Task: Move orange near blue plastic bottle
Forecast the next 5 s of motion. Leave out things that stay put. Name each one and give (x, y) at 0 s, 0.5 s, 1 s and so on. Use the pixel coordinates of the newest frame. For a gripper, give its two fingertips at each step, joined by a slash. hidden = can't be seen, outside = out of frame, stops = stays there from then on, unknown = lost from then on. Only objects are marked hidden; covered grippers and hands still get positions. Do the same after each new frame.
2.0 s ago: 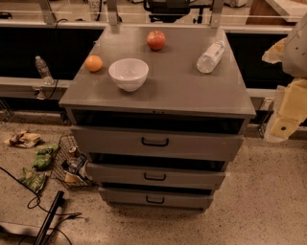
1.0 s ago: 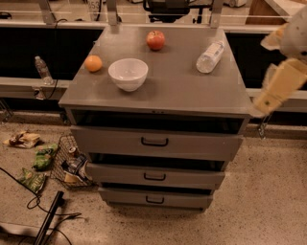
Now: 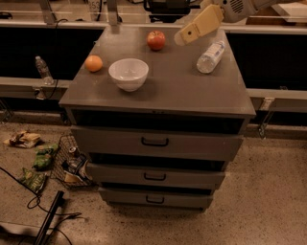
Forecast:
robot gripper with yellow fingers: (179, 40)/(197, 12) (168, 37)/(185, 10) (154, 38)/(169, 11) (137, 43)/(151, 15) (119, 47)/(131, 19) (103, 50)/(115, 22) (93, 52)/(106, 26) (90, 56)/(103, 30) (86, 64)/(98, 38) (88, 63)/(97, 44) (89, 63)/(96, 49)

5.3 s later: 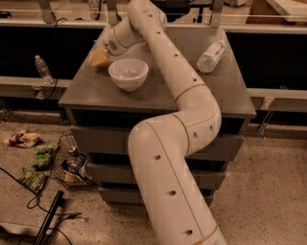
orange: (99, 59) (114, 48) (133, 35) (158, 21) (186, 0) (190, 19) (186, 49) (186, 58) (185, 67) (187, 62) (185, 62)
robot gripper with yellow fingers: (90, 63)/(95, 53) (104, 52)/(109, 42) (123, 39)/(128, 30) (147, 25)/(152, 17) (173, 2)/(178, 0) (178, 22)/(180, 15) (174, 55)/(176, 46) (174, 63)/(177, 54) (174, 72)/(179, 62) (176, 68)/(181, 58) (175, 67)/(180, 56)

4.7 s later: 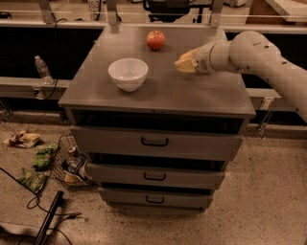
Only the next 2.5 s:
orange: (187, 61) (185, 63) (184, 65) stops
robot gripper with yellow fingers: (177, 66)/(182, 56) (173, 68)/(182, 56) (169, 71)/(185, 53) (165, 78)/(193, 46) (166, 73)/(195, 41) (166, 68)/(197, 35)

